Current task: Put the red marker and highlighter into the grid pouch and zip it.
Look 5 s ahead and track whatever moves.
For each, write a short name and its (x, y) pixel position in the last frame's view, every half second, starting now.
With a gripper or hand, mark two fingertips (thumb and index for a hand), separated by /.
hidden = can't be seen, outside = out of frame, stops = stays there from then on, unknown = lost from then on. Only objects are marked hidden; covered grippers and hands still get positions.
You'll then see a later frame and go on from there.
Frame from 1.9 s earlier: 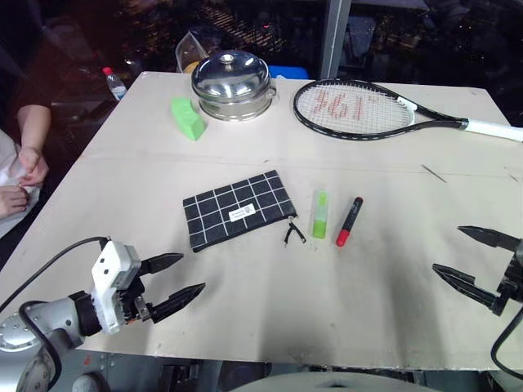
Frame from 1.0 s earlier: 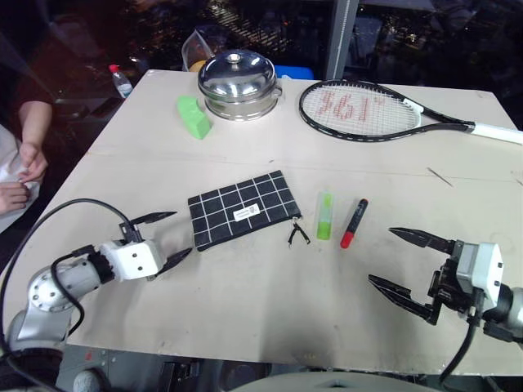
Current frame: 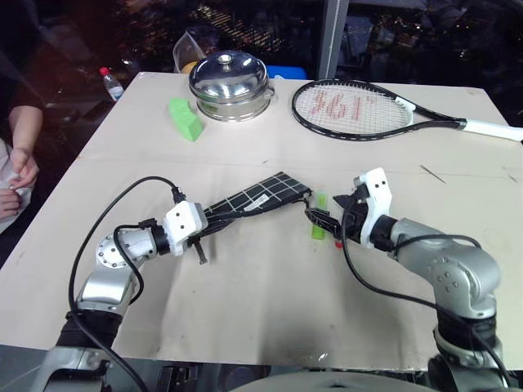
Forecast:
black grid pouch: (253, 203) (250, 204) (248, 205) (252, 206) (262, 202) (277, 195) (295, 185) (308, 179) (300, 180) (292, 181) (284, 180)
left gripper: (240, 213)/(238, 218) (239, 217)/(236, 223) (238, 220)/(235, 225) (236, 219)/(235, 225) (246, 212)/(244, 218) (258, 203)/(256, 208) (274, 193)/(273, 198) (290, 185)/(288, 190) (285, 187)/(283, 192) (280, 189)/(278, 194) (274, 191)/(272, 196)
right gripper: (333, 197)/(305, 211) (311, 199)/(297, 207) (295, 202)/(293, 205) (287, 209)/(284, 212) (283, 213)/(280, 216) (278, 211)/(275, 214) (276, 206)/(272, 211) (283, 206)/(274, 216) (280, 199)/(274, 207) (276, 193)/(274, 199) (273, 185)/(273, 197)
hand on the right: (16, 171)/(11, 187) (14, 174)/(9, 189) (13, 175)/(8, 190) (13, 175)/(8, 190) (13, 175)/(8, 190) (13, 175)/(8, 190) (14, 176)/(16, 191) (17, 179)/(30, 194) (12, 188)/(21, 200) (6, 197)/(12, 205) (2, 204)/(4, 211)

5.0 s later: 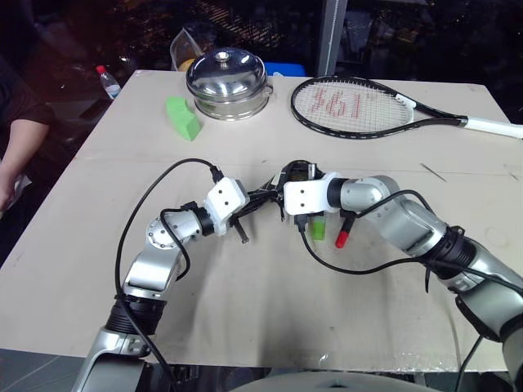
black grid pouch: (284, 180) (256, 176) (252, 177) (253, 177) (254, 177) (261, 178) (273, 182) (286, 188) (293, 186) (290, 178) (293, 179)
green highlighter: (320, 215) (320, 215) (320, 215) (324, 213) (328, 211) (337, 212) (328, 190) hidden (299, 187) (298, 179) (301, 180)
black marker with red cap: (350, 222) (350, 222) (350, 222) hidden hidden (411, 240) (411, 240) (411, 240) (411, 240) (411, 240) (415, 237)
left gripper: (274, 191)/(272, 196) (242, 188)/(241, 193) (237, 189)/(235, 194) (238, 189)/(237, 194) (240, 189)/(238, 194) (245, 192)/(244, 197) (258, 194)/(257, 199) (271, 200)/(269, 204) (274, 197)/(272, 202) (273, 189)/(271, 194) (275, 188)/(273, 193)
right gripper: (273, 185)/(273, 197) (326, 182)/(304, 196) (331, 201)/(307, 210) (331, 206)/(311, 215) (333, 206)/(318, 216) (336, 206)/(328, 215) (322, 185)/(319, 192) (302, 178)/(299, 190) (347, 153)/(333, 190) (415, 229)/(394, 243) (419, 233)/(411, 241)
hand on the left: outside (2, 204)/(7, 213) (15, 193)/(21, 203) (13, 194)/(18, 203) (6, 199)/(10, 206) (3, 200)/(6, 207) (2, 200)/(5, 207) (3, 200)/(6, 207) (9, 197)/(14, 203) outside outside
hand on the right: (2, 204)/(4, 211) (2, 191)/(5, 206) (8, 185)/(19, 196) (7, 184)/(17, 193) (2, 184)/(11, 191) (1, 182)/(7, 189) (1, 183)/(5, 191) (1, 183)/(5, 192) (3, 180)/(11, 186) (21, 176)/(29, 181) (27, 172)/(34, 179)

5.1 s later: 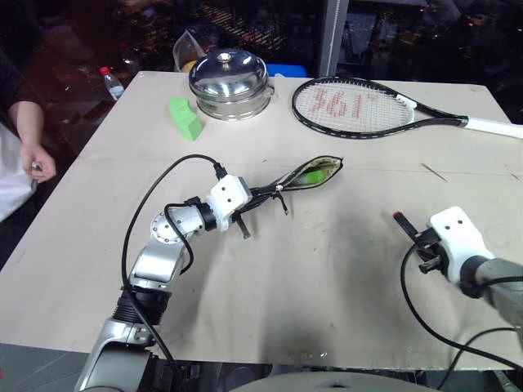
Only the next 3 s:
black grid pouch: (293, 179) (312, 192) (317, 189) (316, 188) (315, 183) (317, 181) (315, 192)
green highlighter: (302, 180) (324, 195) hidden (327, 193) hidden hidden hidden
black marker with red cap: (416, 237) (351, 190) hidden (321, 185) hidden hidden hidden
left gripper: (275, 188)/(274, 193) (292, 198)/(290, 203) (305, 200)/(304, 205) (295, 192)/(294, 197) (297, 188)/(296, 193) (297, 189)/(296, 194) (293, 198)/(292, 203)
right gripper: (420, 234)/(414, 241) (344, 186)/(343, 192) (298, 194)/(297, 215) (348, 180)/(334, 214) (306, 186)/(287, 204) (301, 187)/(297, 193) (371, 193)/(369, 197)

